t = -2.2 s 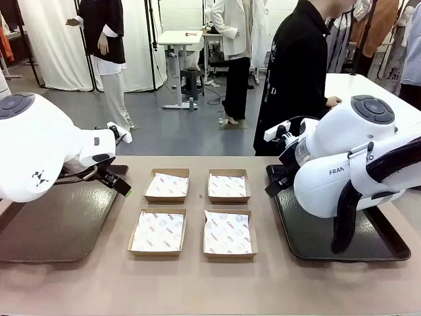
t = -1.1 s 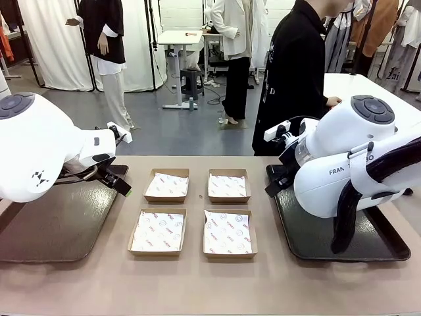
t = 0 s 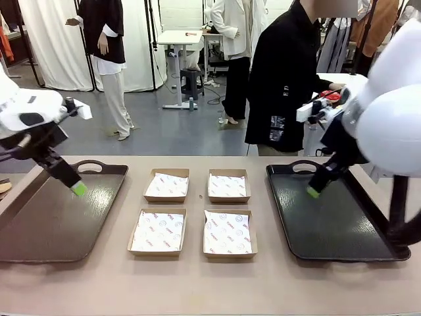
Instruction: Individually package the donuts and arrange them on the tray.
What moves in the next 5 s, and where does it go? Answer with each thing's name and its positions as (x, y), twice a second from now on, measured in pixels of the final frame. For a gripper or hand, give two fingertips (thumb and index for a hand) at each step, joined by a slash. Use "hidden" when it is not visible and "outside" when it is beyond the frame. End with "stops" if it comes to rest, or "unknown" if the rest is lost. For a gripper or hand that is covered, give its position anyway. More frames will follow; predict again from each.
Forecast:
dark donut with white drizzle: hidden hidden hidden hidden (229, 120) (225, 125) (215, 132) (211, 134) (216, 132) (223, 129) (230, 127)
yellow frosted donut: hidden hidden hidden hidden (196, 115) (189, 119) (175, 128) (170, 132) (177, 130) (186, 128) (193, 126)
chocolate sprinkle donut: hidden (301, 102) (276, 103) (245, 104) (214, 104) (201, 107) (183, 114) (177, 117) (183, 116) (191, 114) (196, 113)
red glazed donut: (330, 97) (319, 98) (295, 101) (268, 105) (241, 108) (231, 111) (216, 116) (211, 118) (215, 116) (221, 114) (226, 113)
small black serving tray: (335, 105) (320, 110) (290, 113) (256, 115) (222, 118) (209, 123) (195, 129) (191, 132) (197, 130) (205, 128) (212, 126)
hand on the left: outside (292, 109)/(288, 115) (262, 108)/(258, 113) (224, 107)/(219, 111) (186, 105)/(181, 109) (169, 108)/(164, 111) (150, 116)/(144, 121) (144, 121)/(138, 126) (151, 122)/(145, 126) (160, 122)/(154, 126) (167, 121)/(162, 126)
hand on the right: (342, 90)/(348, 90) (342, 98)/(347, 100) (319, 106)/(325, 108) (292, 113)/(297, 116) (265, 120)/(269, 124) (258, 124)/(263, 129) (245, 129)/(251, 132) (242, 130)/(248, 133) (245, 128)/(251, 131) (250, 127)/(256, 129) (254, 127)/(261, 129)
robot's left gripper: (86, 193)/(68, 178) (75, 193)/(57, 176) (64, 159)/(58, 164) (2, 136)/(26, 163) outside outside stops
robot's right gripper: (332, 176)/(309, 194) (347, 174)/(322, 193) (355, 173)/(339, 171) (378, 159)/(396, 131) (407, 183)/outside (406, 188)/(417, 159) (408, 190)/(420, 159) stops

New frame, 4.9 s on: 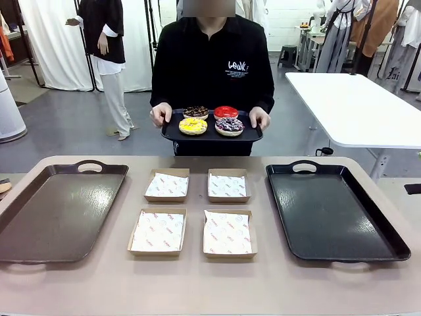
robot's right gripper: (408, 190)/(420, 160) (381, 173)/(383, 141) (322, 169)/(300, 150) (295, 201)/(263, 197) (283, 218)/(251, 218) (283, 216)/(251, 217) (285, 220)/(251, 219) (276, 232)/(240, 230) (269, 234)/(236, 232) (260, 234)/(236, 233) (251, 233)/(245, 233)

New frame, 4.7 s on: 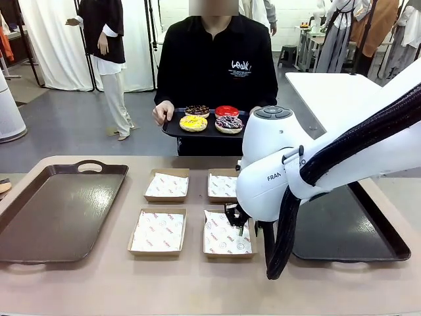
paper-lined cardboard box: (230, 234) (226, 233) (223, 194) (221, 158) (225, 149) stops
dark donut with white drizzle: (229, 124) (228, 125) (228, 125) (227, 124) (226, 124) (225, 124) (220, 119) (220, 125) (224, 144) (224, 149) (224, 150)
yellow frosted donut: (193, 123) (193, 124) (192, 123) (191, 123) (191, 124) (191, 125) (191, 126) (193, 127) (195, 127) (191, 128) (184, 132)
chocolate sprinkle donut: (197, 112) (197, 113) (196, 112) (195, 112) (195, 112) hidden hidden (195, 115) hidden (193, 115) (185, 119)
red glazed donut: (226, 113) (226, 113) (226, 113) (225, 113) (225, 113) (224, 112) (224, 113) (225, 113) (224, 113) (222, 115) (215, 117)
small black serving tray: (211, 123) (211, 123) (210, 123) (210, 123) (209, 124) (209, 124) (210, 125) (211, 126) (213, 126) (209, 128) (201, 130)
hand on the left: (168, 120)/(162, 124) (168, 120)/(162, 124) (167, 120)/(161, 124) (166, 120)/(161, 124) (166, 112)/(160, 118) (199, 117)/(203, 122) (215, 119)/(230, 118) (214, 123)/(231, 118) (218, 131)/(232, 128) (182, 118)/(191, 112) (155, 125)/(152, 133)
hand on the right: (253, 125)/(260, 128) (253, 125)/(260, 128) outside outside outside outside outside outside outside outside (242, 123)/(248, 128)
robot's right gripper: (249, 235)/(246, 234) (248, 232)/(248, 232) (247, 212)/(247, 212) (247, 151)/(246, 151) (248, 141)/(248, 141) stops

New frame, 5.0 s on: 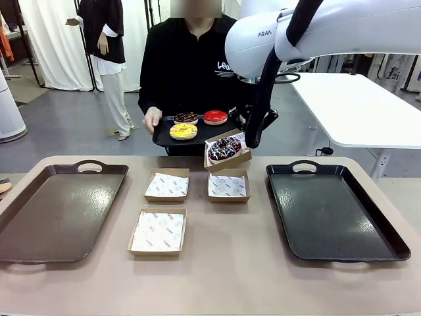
paper-lined cardboard box: (228, 150) (276, 153) (293, 169) (309, 185) (312, 188) (312, 188) (312, 188) (313, 198) (314, 211) (316, 218) (317, 220)
dark donut with white drizzle: (224, 150) (272, 154) (288, 170) (303, 186) (307, 190) (307, 190) (307, 190) (308, 199) (309, 212) (310, 220) (312, 221)
yellow frosted donut: (184, 132) (177, 128) (184, 127) (190, 126) (192, 125) stops
chocolate sprinkle donut: (185, 119) (180, 117) (187, 116) (193, 115) (195, 114) stops
red glazed donut: (215, 117) (210, 117) (216, 116) (222, 115) (224, 114) stops
small black serving tray: (201, 130) (195, 128) (202, 127) (209, 126) (211, 125) stops
hand on the left: (155, 125)/(152, 133) (151, 123)/(146, 127) (157, 122)/(153, 126) (163, 121)/(159, 125) (165, 120)/(161, 125) stops
hand on the right: (242, 123)/(248, 128) (241, 125)/(247, 130) (247, 123)/(252, 128) (253, 121)/(258, 127) stops
robot's left gripper: outside (33, 143)/(25, 169) (97, 162)/(72, 174) (127, 187)/(96, 190) (141, 206)/(109, 204) (148, 217)/(116, 214) (147, 216)/(115, 213) (147, 219)/(115, 219) (149, 224)/(116, 227) (150, 229)/(116, 231) (151, 230)/(118, 231)
robot's right gripper: (250, 142)/(250, 142) (300, 146)/(300, 146) (332, 171)/(332, 171) (333, 183)/(333, 183) (334, 183)/(334, 183) (334, 183)/(334, 183) (334, 183)/(334, 183) (334, 186)/(334, 186) (337, 209)/(337, 209) (339, 213)/(338, 213) (340, 214)/(339, 214)

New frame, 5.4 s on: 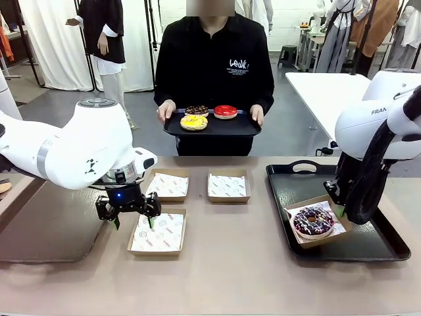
paper-lined cardboard box: (158, 232) (158, 232) (158, 231) (159, 223) (168, 191) (175, 169) (180, 163) (185, 157) stops
yellow frosted donut: (194, 122) (194, 122) (193, 122) (193, 122) (194, 123) (195, 124) (195, 123) (195, 124) (199, 106) (193, 137) (189, 159)
hand on the left: (168, 117)/(163, 122) (168, 117)/(163, 122) (167, 116)/(162, 122) (168, 115)/(163, 121) (174, 111)/(168, 119) (188, 113)/(187, 117) (203, 120)/(212, 120) (201, 120)/(209, 127) (206, 105)/(218, 108) (198, 137)/(212, 139) (195, 150)/(209, 152)
robot's left gripper: (145, 229)/(127, 230) (147, 229)/(129, 230) (139, 230)/(137, 230) (137, 223)/(137, 223) (143, 181)/(143, 181) (154, 161)/(153, 161) (160, 154)/(160, 154) (164, 150)/(164, 150) stops
robot's right gripper: (349, 215)/(334, 215) (353, 217)/(331, 215) (362, 213)/(327, 211) (373, 199)/(340, 192) (416, 187)/(403, 164) outside outside stops

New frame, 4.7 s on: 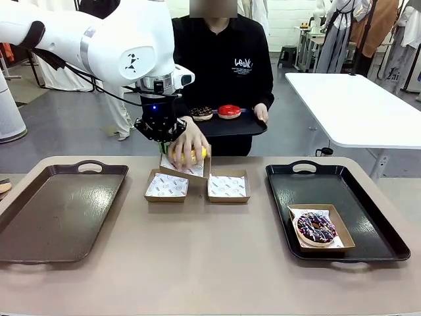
paper-lined cardboard box: (186, 159) (185, 161) (185, 161) (185, 161) (178, 155) (139, 152) (99, 177) (82, 193) (72, 201) (63, 201) (53, 201)
yellow frosted donut: (189, 155) (189, 161) (189, 161) (189, 161) (183, 156) (146, 153) (107, 177) (91, 193) (81, 201) (72, 201) (63, 201)
chocolate sprinkle donut: (201, 113) (199, 115) (192, 117) (187, 118) (187, 118) (190, 117) (197, 116) (199, 113) (200, 111) stops
red glazed donut: (229, 112) (228, 113) (222, 117) (216, 118) (216, 118) (220, 117) (226, 115) (228, 113) stops
small black serving tray: (218, 123) (217, 124) (209, 128) (203, 129) (203, 130) (206, 128) (213, 127) (215, 123) (215, 121) stops
hand on the left: (193, 155)/(209, 156) (197, 147)/(209, 150) outside outside outside (160, 124)/(155, 130) (167, 123)/(162, 128) (170, 120)/(165, 124) (171, 117)/(166, 122) stops
hand on the right: (261, 119)/(265, 122) (259, 120)/(264, 123) (253, 124)/(259, 128) (248, 126)/(253, 129) (248, 126)/(253, 130) (252, 125)/(256, 129) (258, 124)/(262, 128) (259, 122)/(264, 125) stops
robot's left gripper: (165, 151)/(165, 151) (165, 151)/(164, 151) (165, 151)/(165, 151) (165, 151)/(165, 151) (162, 148)/(162, 148) (118, 142)/(117, 142) (72, 170)/(71, 170) (51, 194)/(50, 194) (50, 194)/(50, 194) (50, 194)/(50, 194) (32, 192)/(31, 192)
robot's right gripper: outside outside outside outside outside (403, 141)/(397, 114) (344, 149)/(322, 134) (316, 156)/(293, 144) (319, 156)/(295, 144) (318, 156)/(295, 144) (306, 153)/(280, 145)

